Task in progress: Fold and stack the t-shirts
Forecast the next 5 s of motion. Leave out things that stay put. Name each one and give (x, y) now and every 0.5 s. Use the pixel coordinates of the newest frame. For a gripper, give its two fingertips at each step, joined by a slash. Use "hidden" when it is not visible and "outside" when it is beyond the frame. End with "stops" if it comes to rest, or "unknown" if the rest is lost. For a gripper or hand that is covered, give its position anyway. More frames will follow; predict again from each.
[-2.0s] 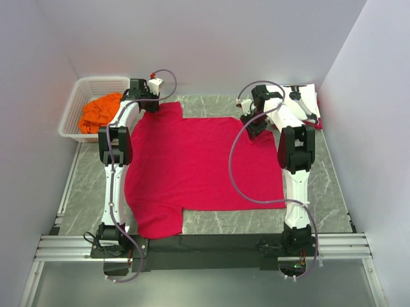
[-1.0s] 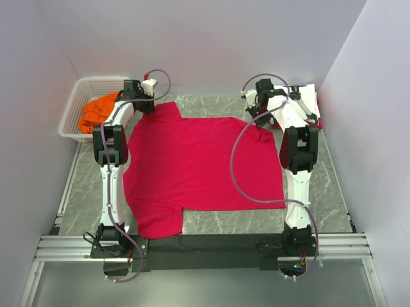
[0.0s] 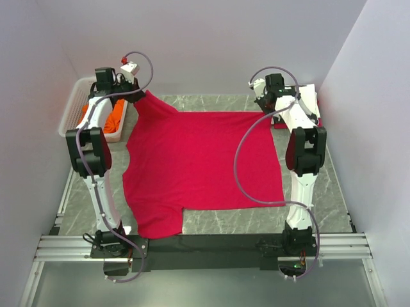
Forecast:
red t-shirt: (197, 164) (197, 167) (198, 174) (197, 177) stops
robot's left gripper: (145, 95)/(146, 95) (139, 105)/(140, 106) (140, 143)/(140, 144) (147, 167)/(148, 168) (144, 162)/(145, 163) (141, 165)/(141, 165) (142, 164)/(146, 167) (138, 132)/(145, 136) stops
robot's right gripper: (270, 114)/(270, 114) (272, 111)/(272, 111) (270, 132)/(270, 132) (270, 150)/(270, 150) (271, 151)/(271, 151) (274, 153)/(274, 153) (272, 157)/(275, 152) (268, 136)/(273, 131) (269, 140)/(276, 137) (267, 140)/(272, 139) (270, 140)/(270, 140)

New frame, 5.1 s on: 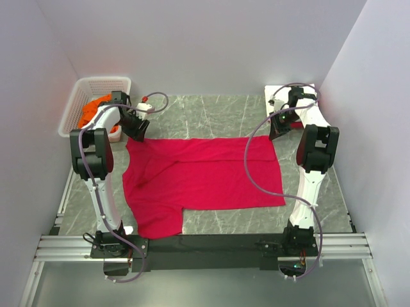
robot's left gripper: (137, 136)/(143, 141) (137, 140)/(140, 142) (138, 141)/(138, 141) (138, 138)/(138, 138) (137, 134)/(137, 134) (136, 131)/(141, 134) (141, 139)/(147, 143) (150, 148)/(155, 152) (161, 156)/(161, 156) (168, 167)/(171, 173) (156, 157)/(159, 160)
robot's right gripper: (270, 140)/(270, 140) (269, 137)/(269, 137) (273, 136)/(273, 136) (276, 137)/(276, 137) (272, 132)/(272, 132) (268, 128)/(276, 126) (256, 137)/(261, 135) (257, 145)/(260, 144) stops

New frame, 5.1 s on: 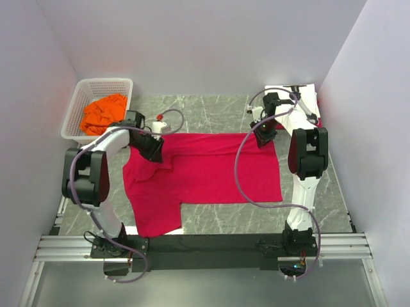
red t-shirt: (196, 173) (196, 173) (195, 170) (194, 164) (194, 162) stops
robot's left gripper: (159, 159)/(163, 162) (164, 170)/(167, 174) (152, 158)/(157, 161) (152, 143)/(159, 146) (131, 140)/(140, 148) (131, 177)/(137, 186) (129, 178)/(134, 187) (129, 178)/(134, 187) (130, 182)/(134, 191) (134, 179)/(137, 187) (136, 186)/(136, 186)
robot's right gripper: (259, 147)/(262, 146) (262, 152)/(264, 151) (260, 149)/(262, 149) (259, 136)/(262, 135) (265, 150)/(274, 143) (270, 191)/(274, 185) (272, 189)/(275, 183) (271, 187)/(274, 180) (274, 186)/(274, 186) stops

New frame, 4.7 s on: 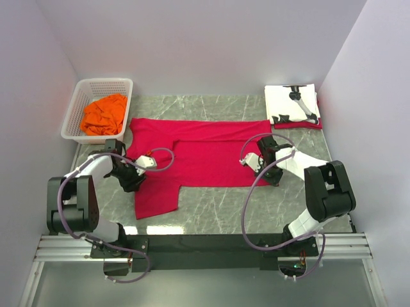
red t-shirt: (193, 159) (193, 161) (193, 163) (195, 155) (195, 150) (195, 150) (195, 149) (195, 148) (195, 148) (196, 148) (199, 147)
robot's left gripper: (136, 182)/(139, 189) (136, 188)/(136, 188) (131, 187)/(131, 187) (132, 167)/(132, 167) (134, 152)/(134, 152) (137, 151)/(137, 151) (136, 149)/(136, 149) (131, 145)/(136, 151) (145, 174)/(150, 181) (154, 176)/(155, 179) (153, 143)/(153, 143)
robot's right gripper: (274, 185)/(274, 185) (275, 185)/(275, 185) (278, 183)/(278, 183) (277, 166)/(277, 166) (275, 152)/(275, 152) (273, 152)/(273, 152) (272, 148)/(272, 148) (271, 147)/(274, 143) (264, 153)/(267, 151) (261, 158)/(264, 156) (261, 158)/(265, 156)

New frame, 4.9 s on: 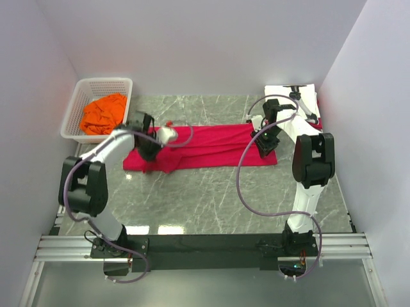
red t-shirt: (199, 147) (199, 147) (199, 148) (200, 154) (201, 157) (201, 159) stops
robot's left gripper: (154, 160)/(154, 160) (152, 125)/(157, 131) (138, 133)/(145, 139) (142, 163)/(147, 167) (139, 133)/(148, 139) (141, 135)/(149, 138) (144, 136)/(150, 138) (148, 138)/(148, 138) (155, 163)/(155, 163) (152, 160)/(156, 165) (169, 154)/(171, 156)
robot's right gripper: (261, 158)/(264, 156) (261, 158)/(265, 156) (260, 163)/(263, 162) (263, 169)/(265, 168) (261, 170)/(266, 167) (259, 166)/(265, 163) (260, 166)/(266, 163) (260, 166)/(266, 163) (260, 166)/(266, 163) (258, 158)/(263, 155) (251, 150)/(254, 149)

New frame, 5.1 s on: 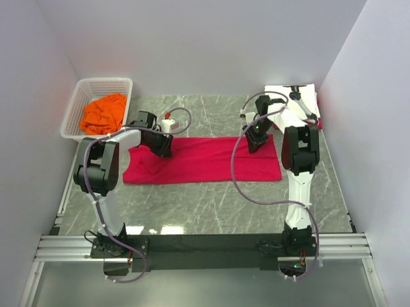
red t-shirt: (202, 160) (206, 170) (207, 170) (210, 156) (210, 160) (209, 168) (206, 163) (202, 157) (201, 161) (200, 164) (200, 158)
robot's left gripper: (169, 155)/(172, 157) (155, 145)/(160, 148) (150, 169)/(150, 169) (162, 127)/(163, 128) (162, 112)/(164, 113) (170, 138)/(172, 138) (178, 128)/(180, 128) (176, 124)/(181, 125) (172, 117)/(176, 118) (183, 130)/(186, 131) (187, 122)/(190, 122)
robot's right gripper: (250, 153)/(253, 152) (255, 176)/(258, 176) (260, 171)/(263, 170) (262, 171)/(265, 169) (253, 185)/(254, 184) (236, 205)/(237, 204) (240, 190)/(242, 189) (231, 190)/(232, 189) (225, 205)/(226, 205) (229, 197)/(231, 196) (235, 178)/(238, 177)

